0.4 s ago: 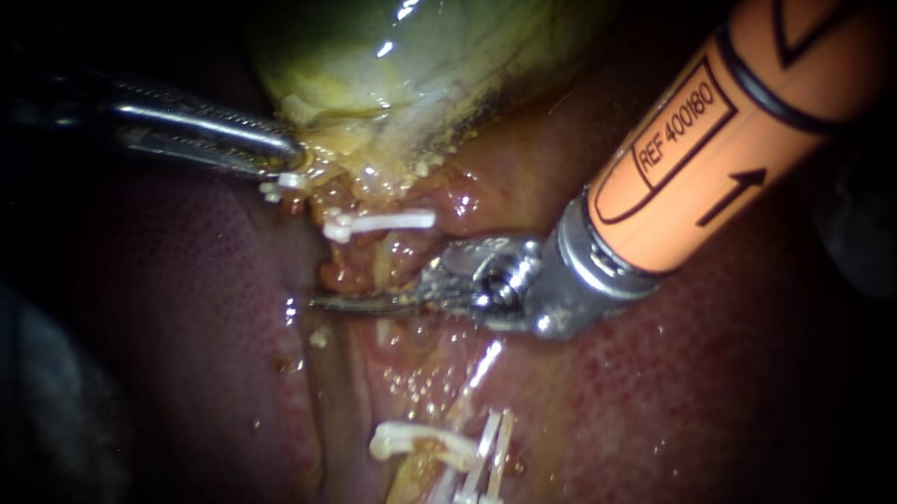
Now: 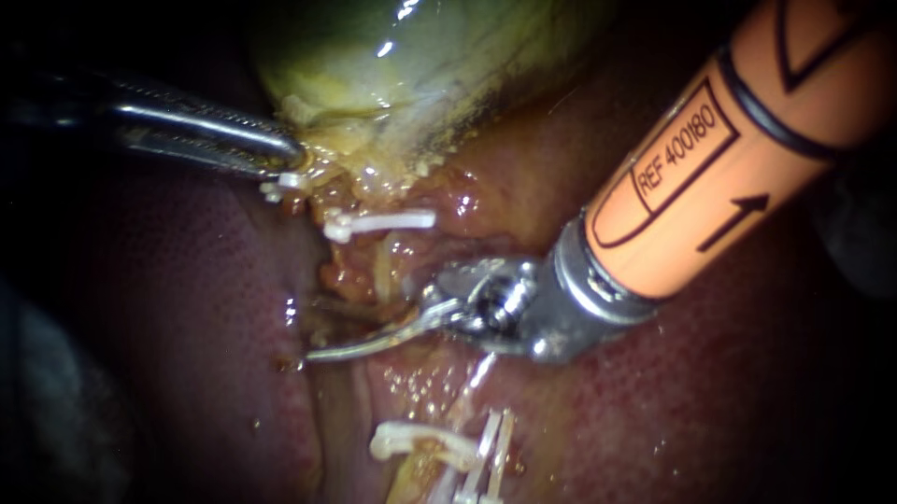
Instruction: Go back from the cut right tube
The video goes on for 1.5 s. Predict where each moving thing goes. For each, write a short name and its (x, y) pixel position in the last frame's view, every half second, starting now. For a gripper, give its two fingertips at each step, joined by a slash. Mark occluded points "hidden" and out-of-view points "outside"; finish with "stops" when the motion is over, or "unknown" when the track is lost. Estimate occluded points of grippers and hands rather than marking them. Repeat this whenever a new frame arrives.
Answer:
right gripper (curved scissors): (310, 301)/(304, 357) (349, 332)/(353, 396) (487, 289)/(491, 373) (577, 254)/(579, 345)

